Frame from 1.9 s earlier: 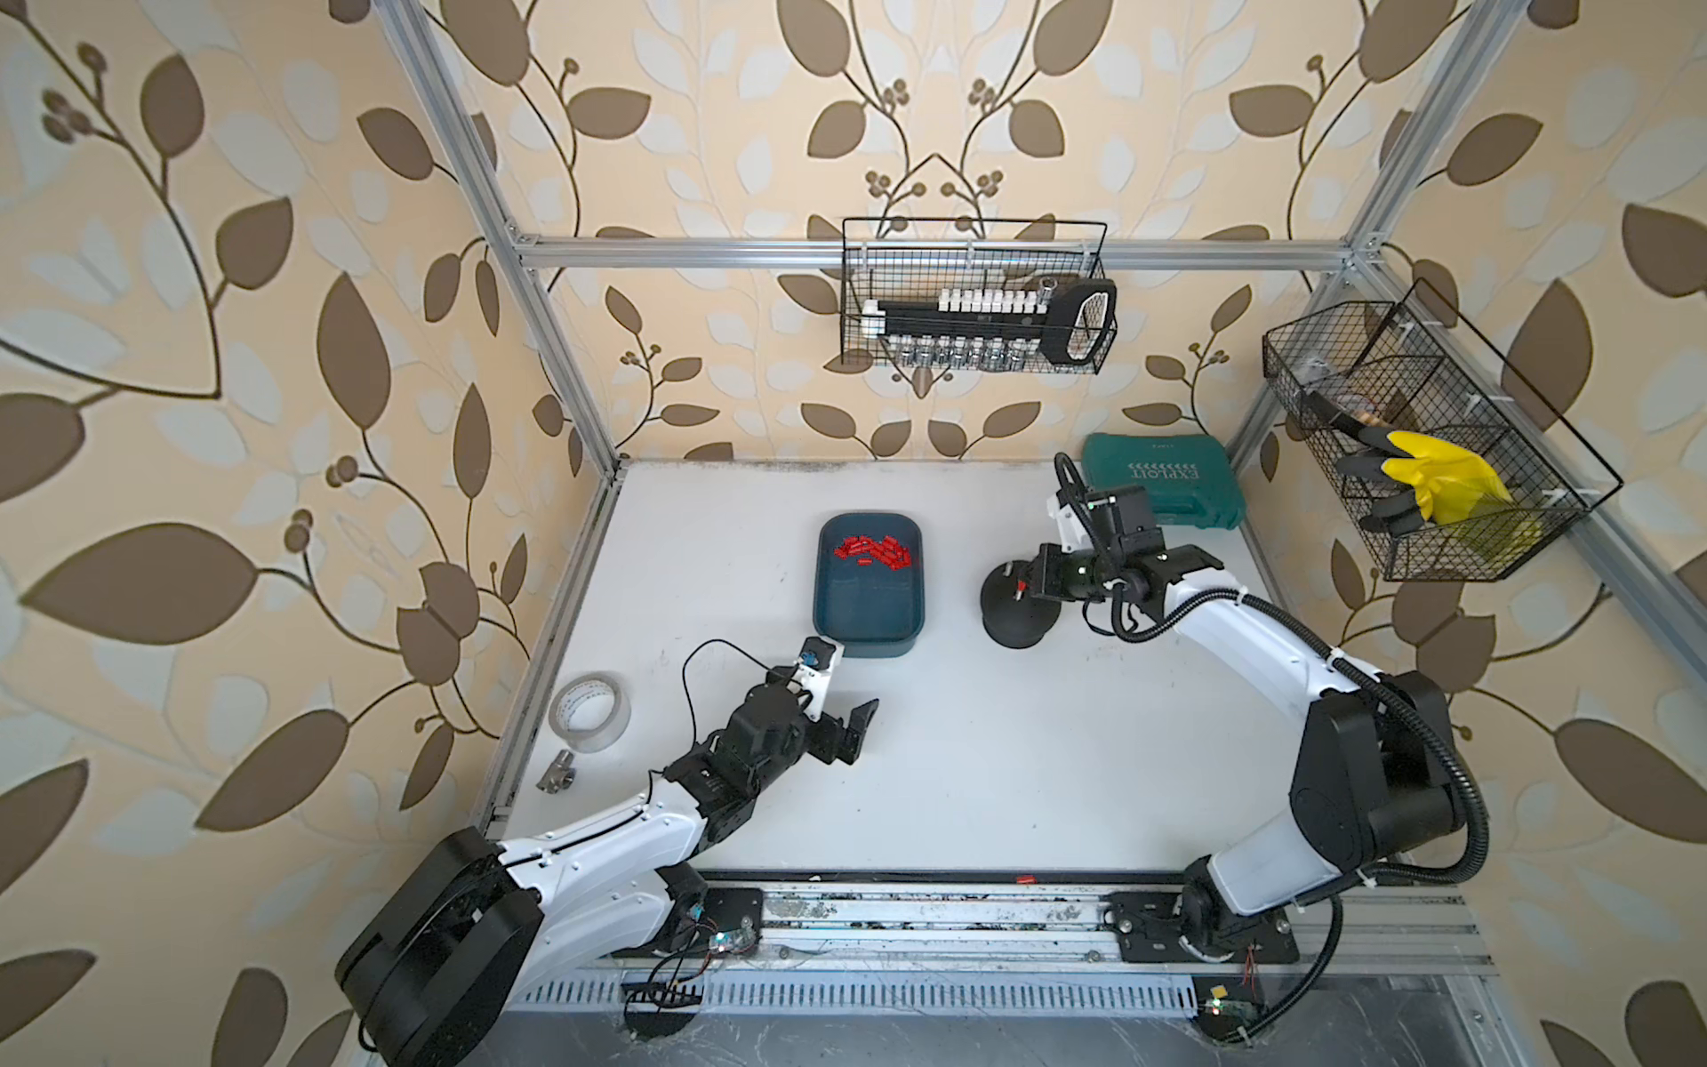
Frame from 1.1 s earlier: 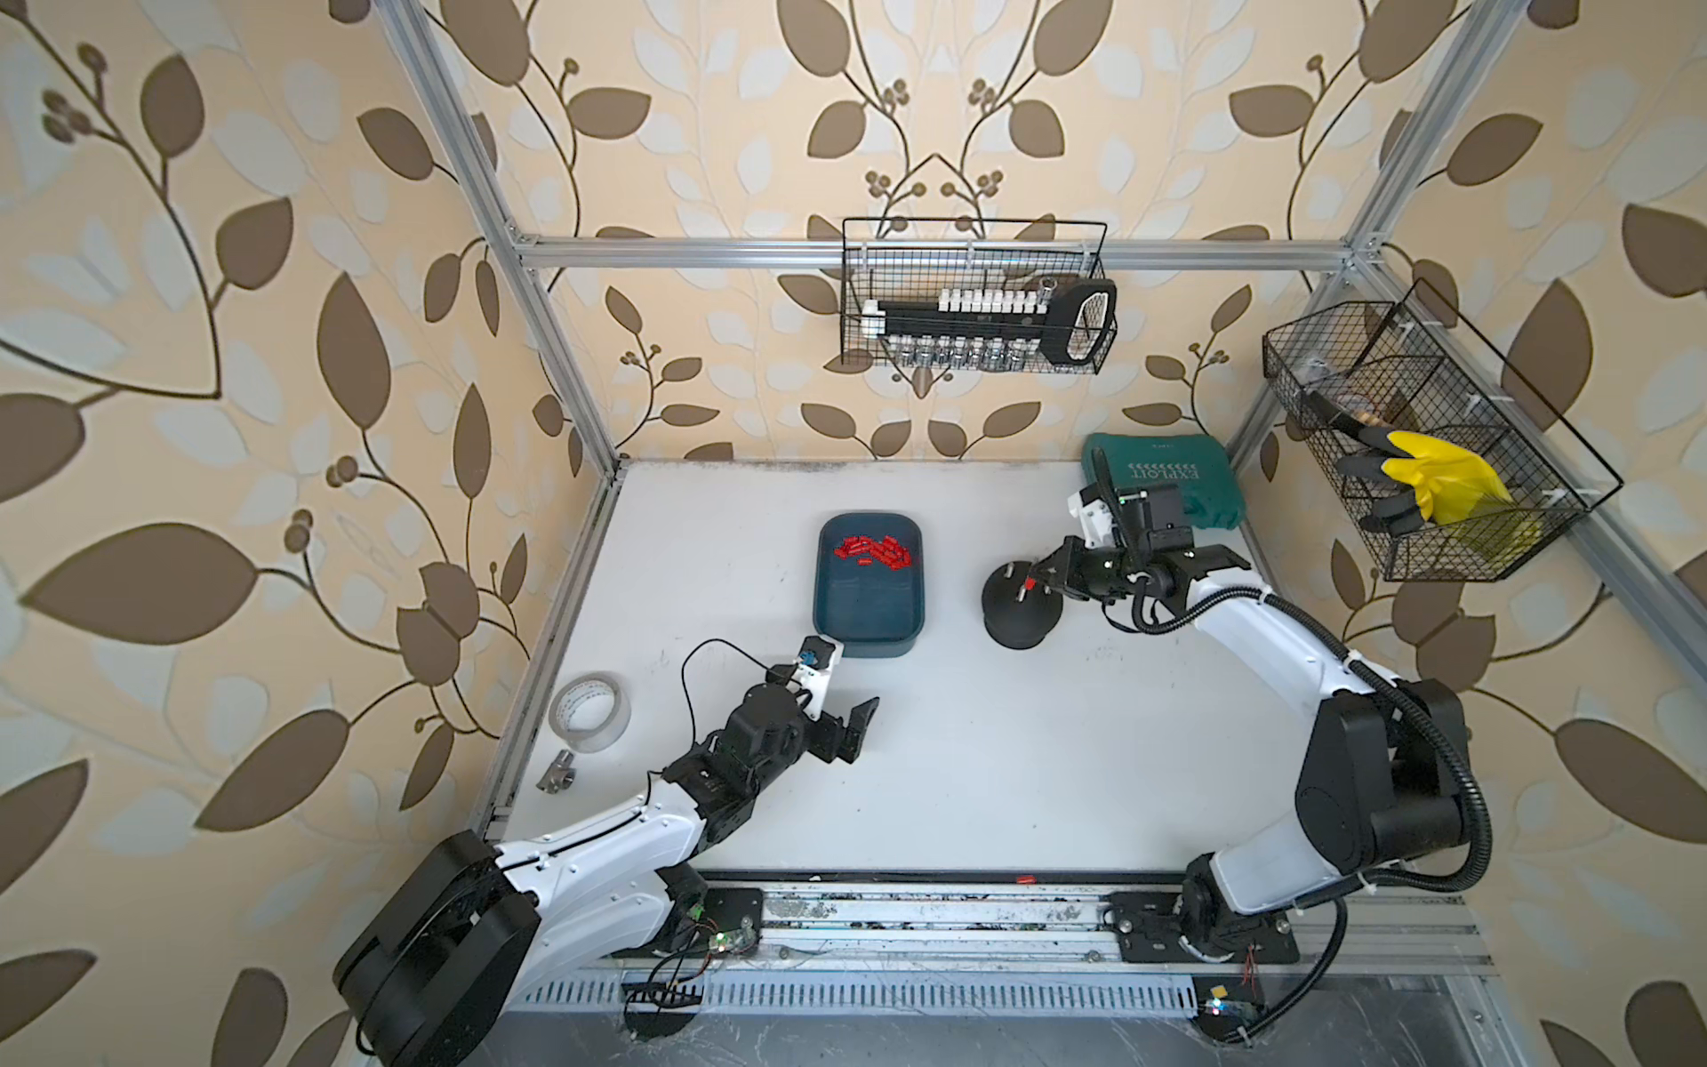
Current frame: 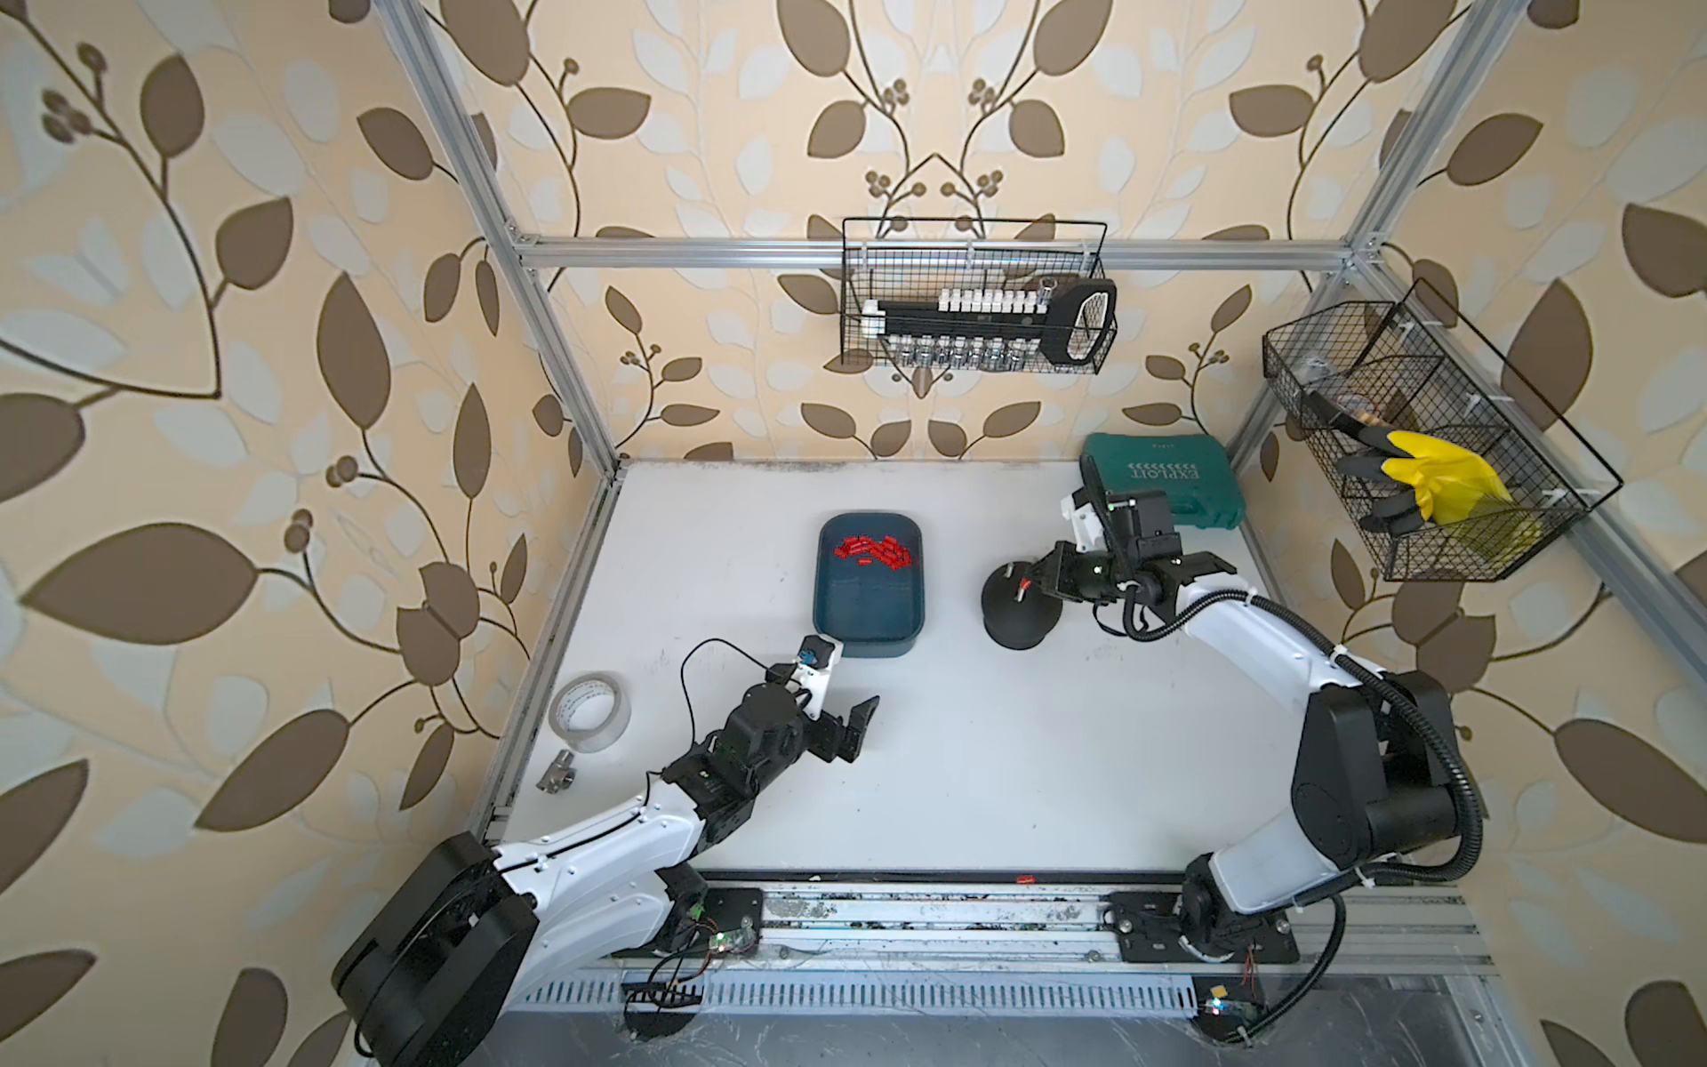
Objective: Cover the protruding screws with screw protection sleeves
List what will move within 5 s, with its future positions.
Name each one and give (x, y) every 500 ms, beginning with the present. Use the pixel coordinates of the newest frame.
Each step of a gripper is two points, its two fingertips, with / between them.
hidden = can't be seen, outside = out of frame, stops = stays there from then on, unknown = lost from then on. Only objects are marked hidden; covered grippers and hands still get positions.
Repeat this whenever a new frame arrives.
red screw sleeve: (1027, 587) (1027, 590) (1026, 590) (1023, 590) (1008, 594) (955, 600) (926, 631) (915, 641) stops
robot's left gripper: (818, 669)/(875, 700) (818, 669)/(875, 700) (818, 668)/(875, 700) (818, 668)/(875, 700) (822, 666)/(878, 699) (885, 603)/(932, 649) (905, 613)/(947, 666) (911, 613)/(938, 648) (920, 621)/(931, 636) stops
robot's right gripper: (1027, 574)/(1028, 574) (1027, 573)/(1029, 574) (1028, 577)/(1029, 577) (1024, 576)/(1025, 577) (1013, 580)/(1014, 581) (956, 585)/(957, 584) (928, 614)/(929, 613) (914, 633)/(915, 632) stops

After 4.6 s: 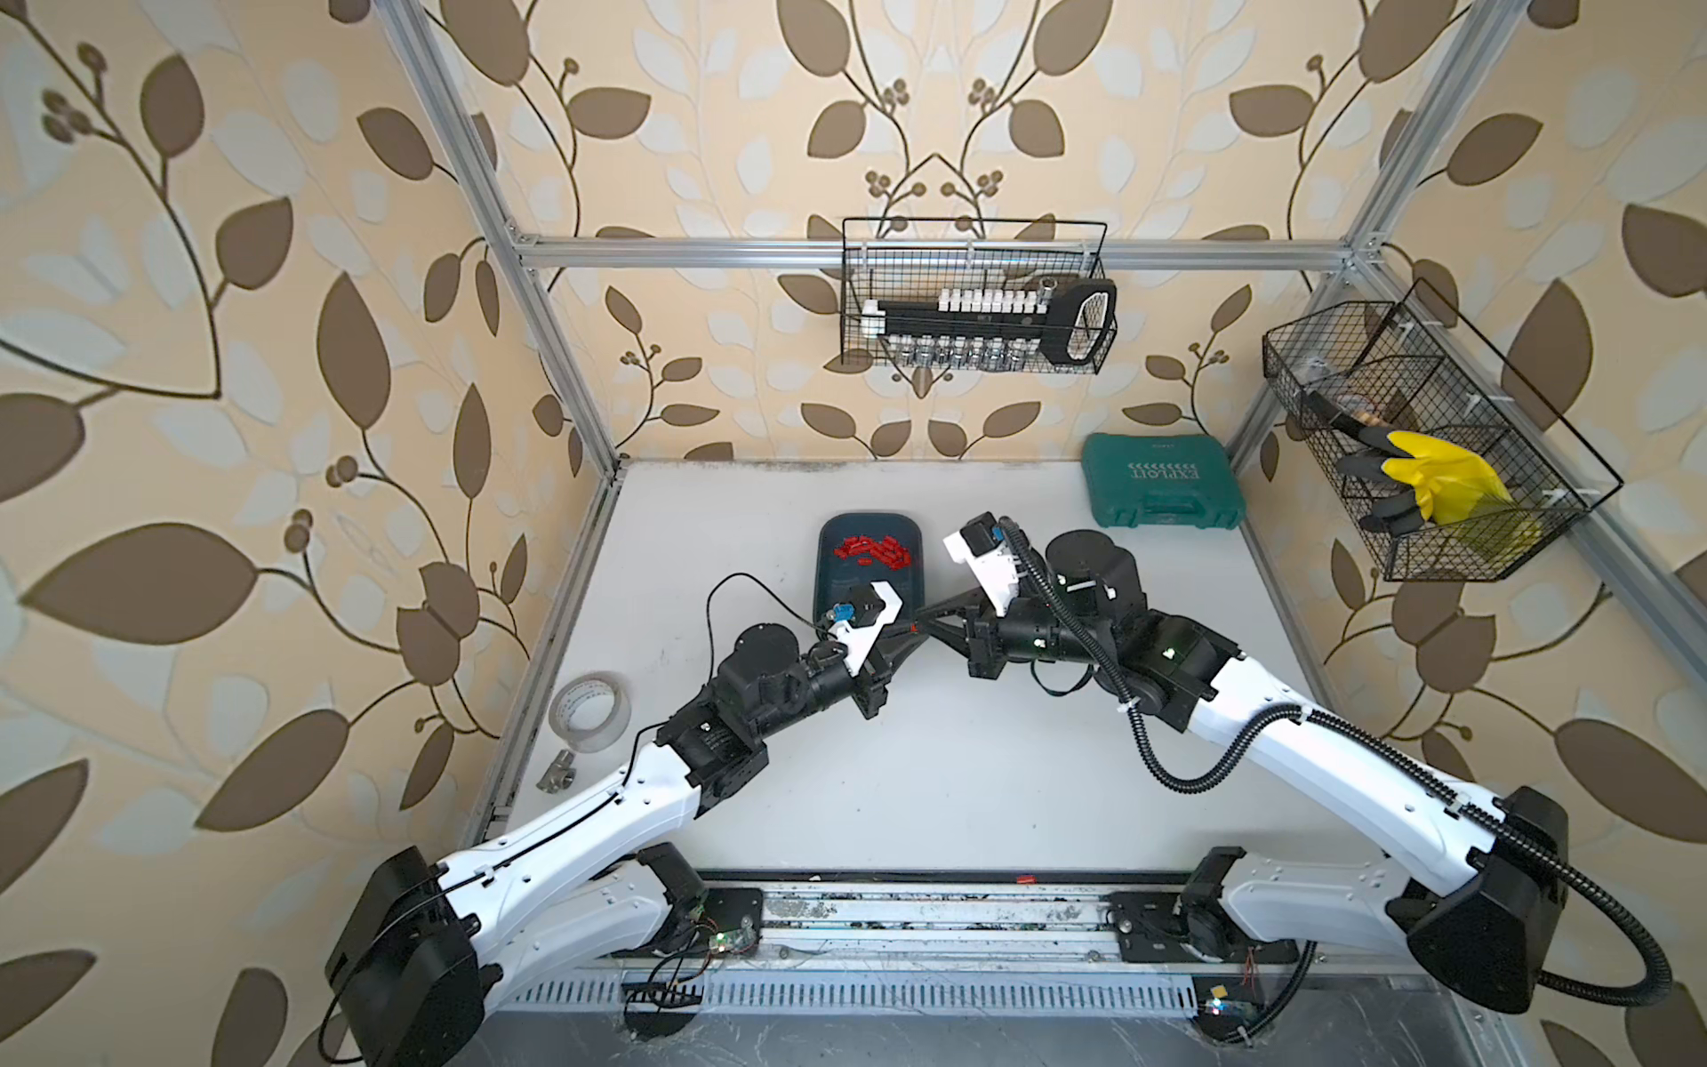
red screw sleeve: (907, 632) (907, 632) (907, 632) (907, 632) (913, 634) (925, 631) (969, 587) (1006, 569) (1023, 574) (1035, 580) (1046, 586)
robot's left gripper: (923, 626)/(928, 632) (925, 630)/(926, 632) (925, 630)/(926, 632) (924, 630)/(927, 634) (923, 627)/(929, 636) (922, 619)/(938, 642) (886, 648)/(905, 671) (873, 650)/(894, 671) (834, 664)/(867, 687) (816, 672)/(862, 702) (816, 674)/(862, 704)
robot's right gripper: (915, 621)/(916, 620) (915, 621)/(917, 619) (915, 622)/(918, 619) (916, 621)/(917, 620) (915, 621)/(916, 620) (920, 621)/(921, 621) (973, 568)/(974, 567) (1013, 547)/(1014, 548) (1031, 567)/(1032, 568) (1058, 577)/(1059, 578) (1056, 574)/(1057, 574)

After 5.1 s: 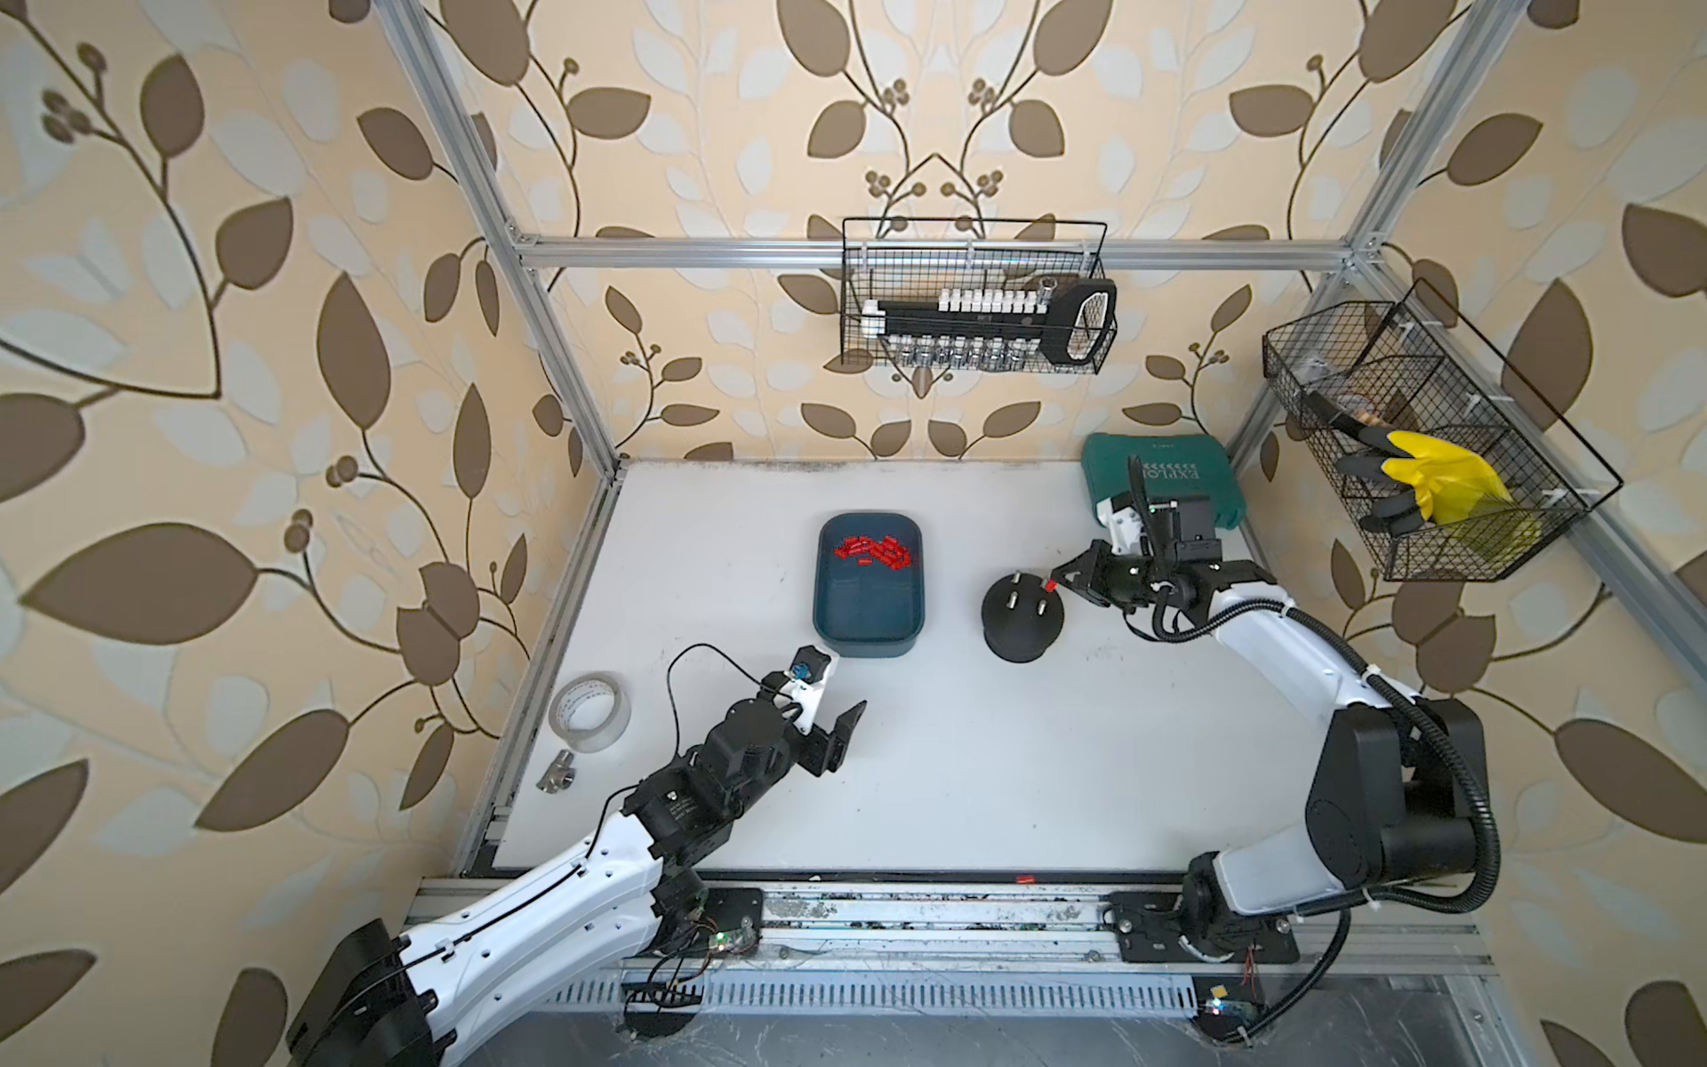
robot's right gripper: (1054, 574)/(1055, 575) (1050, 580)/(1052, 580) (1048, 584)/(1049, 584) (1051, 581)/(1052, 581) (1048, 584)/(1050, 585) (1049, 587)/(1050, 587) (1048, 588)/(1049, 589) (1038, 593)/(1039, 593) (1042, 599)/(1044, 599) (1035, 599)/(1064, 604) (1035, 601)/(1058, 616)

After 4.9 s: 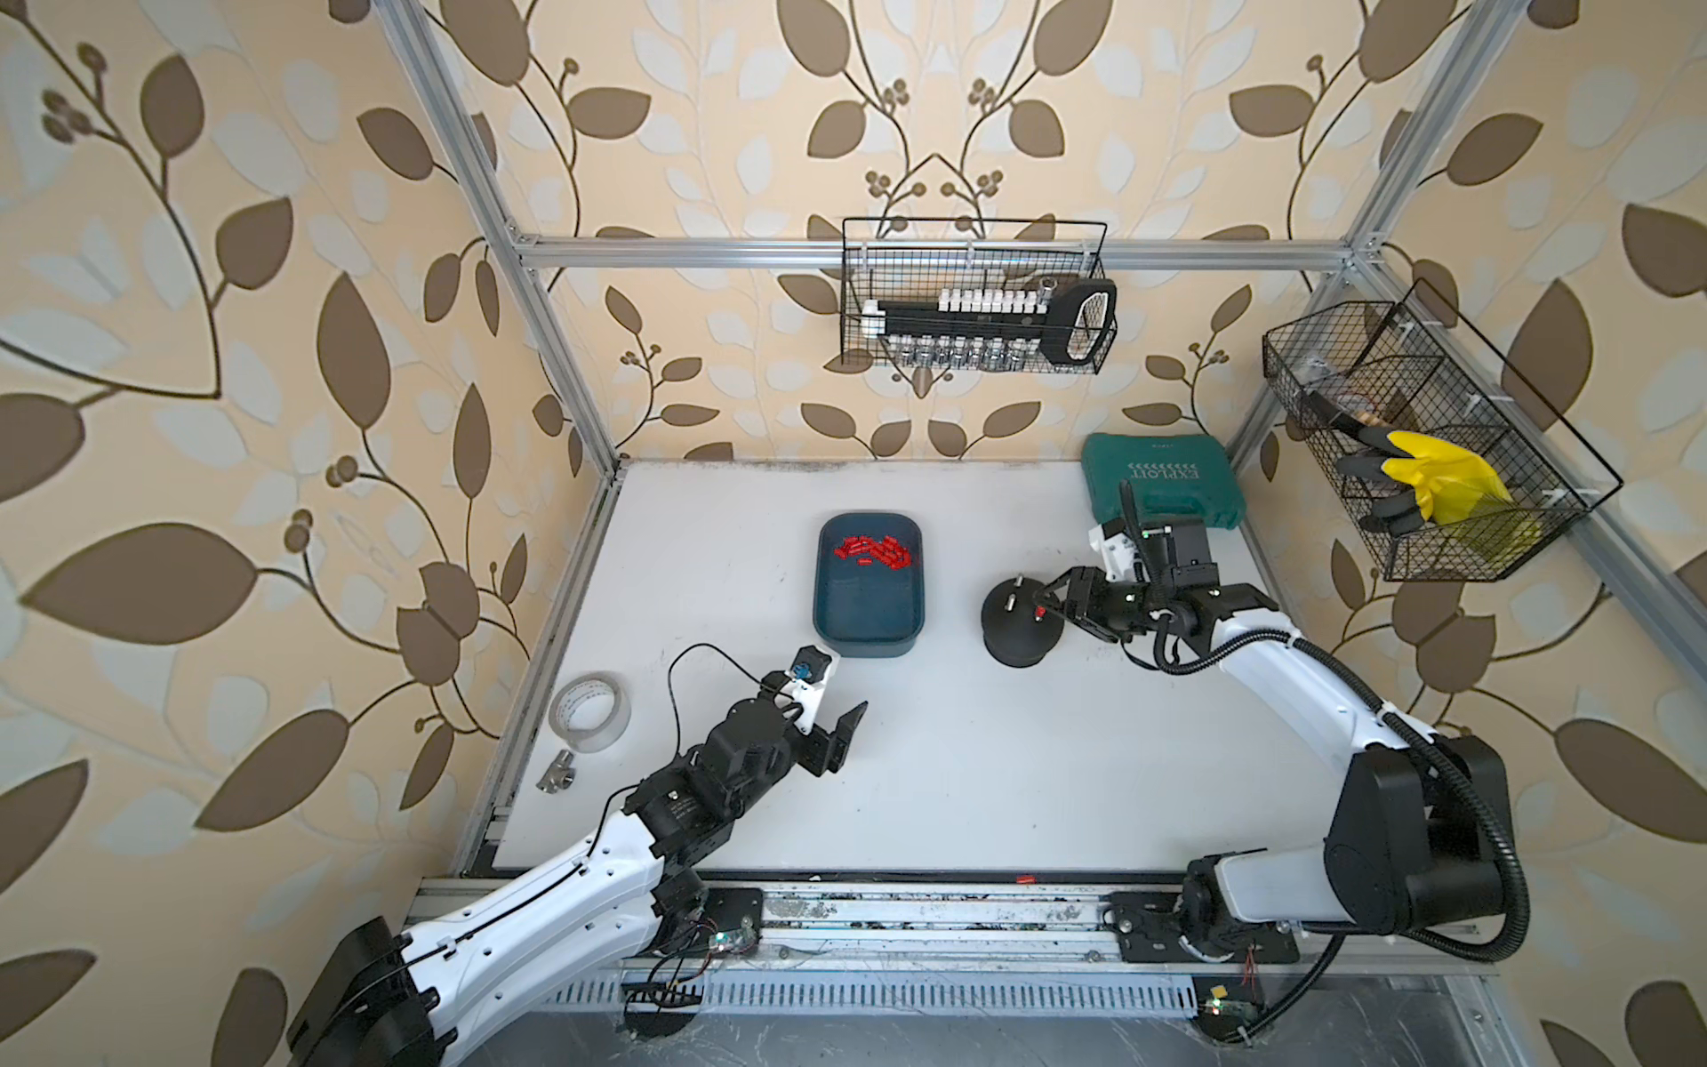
robot's left gripper: (815, 674)/(864, 706) (815, 674)/(867, 709) (787, 517)/(833, 516) (860, 535)/(885, 534) (857, 539)/(876, 540) (869, 550)/(892, 551) (885, 545)/(894, 545) (892, 545)/(895, 545) (893, 538)/(895, 538) (886, 538)/(899, 538) (891, 557)/(904, 557)
robot's right gripper: (1035, 597)/(1059, 611) (1038, 610)/(1059, 626) (1054, 552)/(1075, 566) (1037, 570)/(1059, 582) stops

